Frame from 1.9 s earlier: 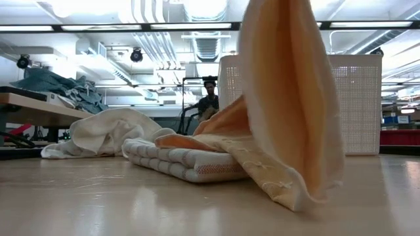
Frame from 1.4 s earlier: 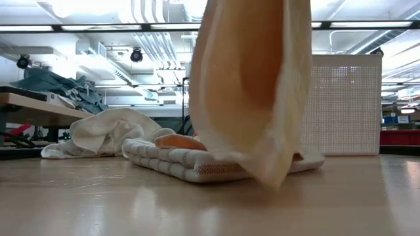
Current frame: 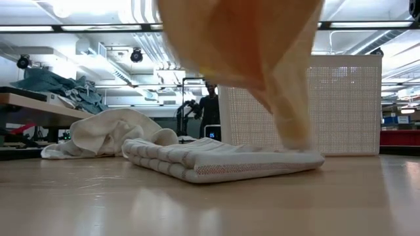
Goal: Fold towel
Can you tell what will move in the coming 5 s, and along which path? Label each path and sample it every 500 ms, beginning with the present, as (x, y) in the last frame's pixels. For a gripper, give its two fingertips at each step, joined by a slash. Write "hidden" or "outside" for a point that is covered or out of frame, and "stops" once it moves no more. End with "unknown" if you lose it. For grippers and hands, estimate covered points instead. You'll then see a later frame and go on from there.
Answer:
orange checked towel: (246, 43) (213, 57) (202, 67) (206, 74) (210, 82) (210, 108) (210, 118) (210, 118) (210, 135) (210, 150) (210, 162)

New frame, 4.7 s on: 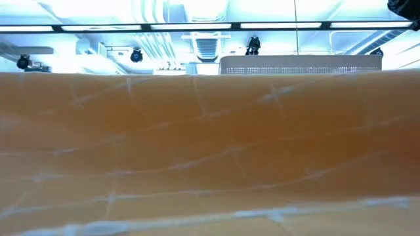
orange checked towel: (210, 154) (210, 167) (210, 177) (210, 176) (212, 175) stops

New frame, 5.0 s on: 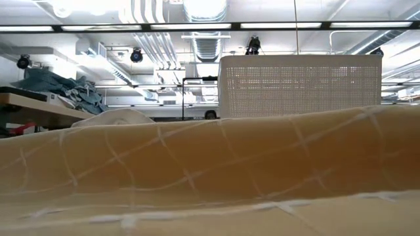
orange checked towel: (213, 177) (213, 176) (213, 177) (217, 175) (224, 173) (223, 162) (218, 145) (213, 122) (210, 75) (210, 39) (210, 66)

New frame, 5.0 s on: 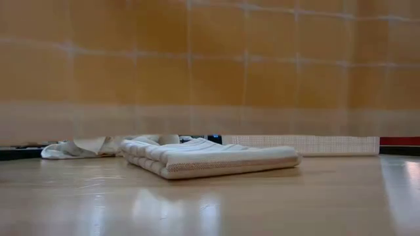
orange checked towel: (210, 66) (203, 79) (208, 103) (210, 128) (210, 152) (212, 169) (218, 172) (220, 174) (220, 174) (220, 174) (227, 169)
robot's left gripper: outside outside outside outside outside outside (161, 18)/(163, 14) (266, 81)/(269, 79) (297, 117)/(299, 116) (283, 132)/(285, 131) (238, 159)/(240, 159)
robot's right gripper: outside outside outside outside outside outside outside outside/(410, 100) (415, 144)/(400, 136) (396, 165)/(390, 159) outside

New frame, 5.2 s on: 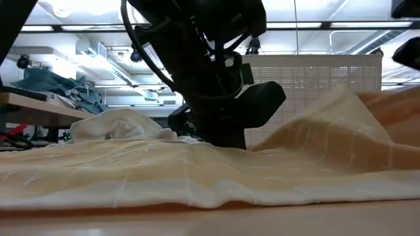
orange checked towel: (230, 167) (225, 173) (220, 180) (218, 183) (221, 180) (226, 176) (238, 169) (229, 176) (225, 175) (220, 164) (220, 163)
robot's left gripper: (238, 160)/(240, 160) (244, 172)/(245, 172) (252, 146)/(252, 146) (312, 75)/(312, 75) (305, 76)/(305, 76) (307, 74)/(307, 74) (314, 66)/(314, 66) (308, 79)/(308, 79) (357, 39)/(357, 39) (301, 119)/(301, 119) (283, 133)/(283, 133)
robot's right gripper: outside outside outside outside outside/(408, 130) (390, 133)/(367, 116) (307, 100)/(307, 100) (271, 101)/(271, 101) (311, 61)/(311, 61) (394, 45)/(394, 45) outside/(414, 103)

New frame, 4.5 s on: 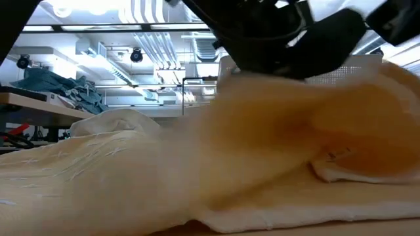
orange checked towel: (220, 164) (220, 163) (220, 164) (214, 149) (209, 133) (207, 149) (207, 177) (203, 176) (207, 174) (208, 170) (210, 167)
robot's left gripper: (301, 119)/(301, 119) (283, 133)/(283, 133) (283, 138)/(283, 138) (273, 94)/(273, 94) (269, 96)/(269, 96) (222, 177)/(222, 177) (228, 174)/(228, 174) (213, 182)/(213, 182) (197, 178)/(197, 178) (203, 174)/(203, 174) (202, 179)/(202, 179)
robot's right gripper: (394, 45)/(394, 45) outside/(414, 103) (368, 128)/(346, 125) (375, 107)/(375, 107) (395, 52)/(395, 52) (413, 58)/(411, 58) outside outside outside outside outside

